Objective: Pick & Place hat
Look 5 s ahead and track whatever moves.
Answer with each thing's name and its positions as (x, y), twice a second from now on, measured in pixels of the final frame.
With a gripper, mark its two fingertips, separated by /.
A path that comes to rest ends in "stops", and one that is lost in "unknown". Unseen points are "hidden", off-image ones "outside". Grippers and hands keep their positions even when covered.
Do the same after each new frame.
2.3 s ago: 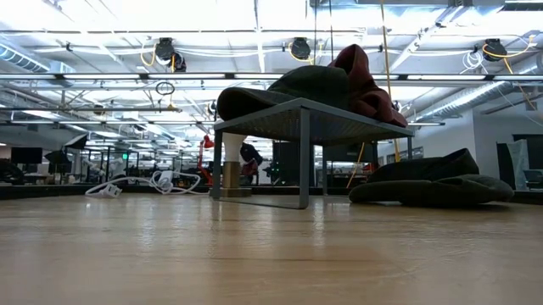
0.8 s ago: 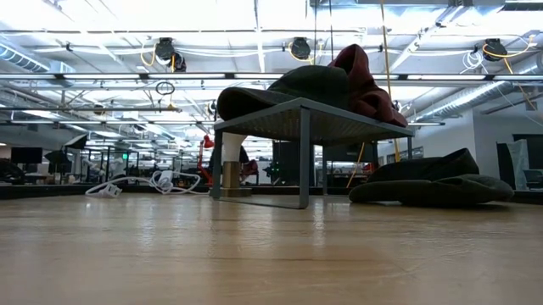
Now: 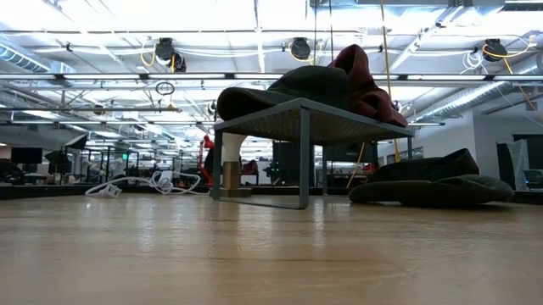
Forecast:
olive green cap: hidden hidden hidden hidden hidden hidden hidden (271, 11) (276, 27) (292, 43) (281, 39)

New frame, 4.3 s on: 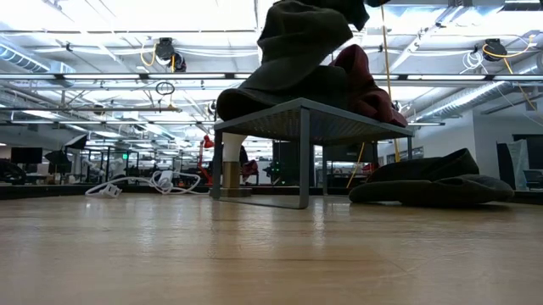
olive green cap: (296, 44) (286, 40) (281, 44) (284, 61) (289, 60) (292, 67) stops
robot's right gripper: (275, 8)/(275, 8) outside (272, 0)/(272, 0) (279, 31)/(279, 31) (286, 22)/(286, 22) (296, 48)/(296, 48) (295, 50)/(295, 52) (298, 22)/(302, 33) (279, 50)/(282, 58) (282, 61)/(285, 68) (321, 5)/(331, 21)

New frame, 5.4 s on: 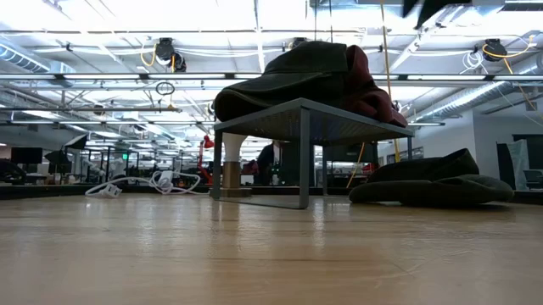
dark green cap: (434, 181) (434, 181) (434, 181) (434, 181) (434, 180) (453, 154) (451, 67) hidden hidden hidden hidden
robot's right gripper: (402, 22)/(415, 32) (444, 86)/(450, 87) (441, 146)/(447, 145) (427, 158)/(434, 158) (428, 169)/(430, 169) (439, 144)/(439, 144) (477, 87)/(478, 88) outside outside outside outside

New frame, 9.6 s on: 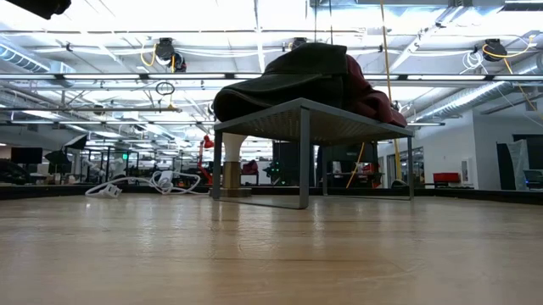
olive green cap: (292, 71) (292, 71) (292, 71) (292, 72) (292, 73) (292, 76) (292, 80) stops
dark green cap: hidden hidden hidden hidden (282, 3) (287, 25) (288, 48) (288, 57) (285, 61) stops
robot's left gripper: outside outside outside (210, 10)/(209, 9) (208, 4)/(207, 4) (210, 13)/(210, 12) (214, 64)/(212, 59) (215, 75)/(211, 52) (210, 89)/(209, 64) (207, 105)/(209, 79) (195, 87)/(199, 57)

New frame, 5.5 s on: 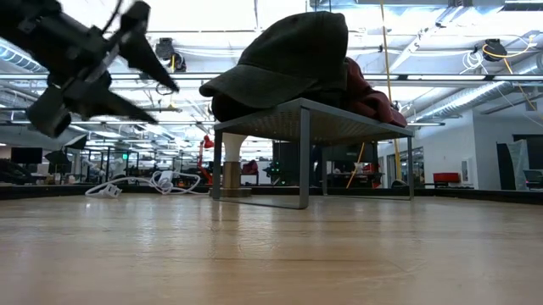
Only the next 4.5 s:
dark green cap: (283, 62) (283, 62) (289, 62) (296, 63) stops
robot's left gripper: (161, 117)/(180, 86) (166, 121)/(193, 102) (203, 111)/(223, 90) (188, 115)/(214, 93) (188, 92)/(200, 55) (193, 24)/outside outside (135, 26)/outside (136, 46)/(112, 20) (139, 45)/(119, 20)
robot's right gripper: outside outside outside outside outside outside outside (450, 47)/(449, 47) (452, 60)/(452, 60) (464, 77)/(464, 78)

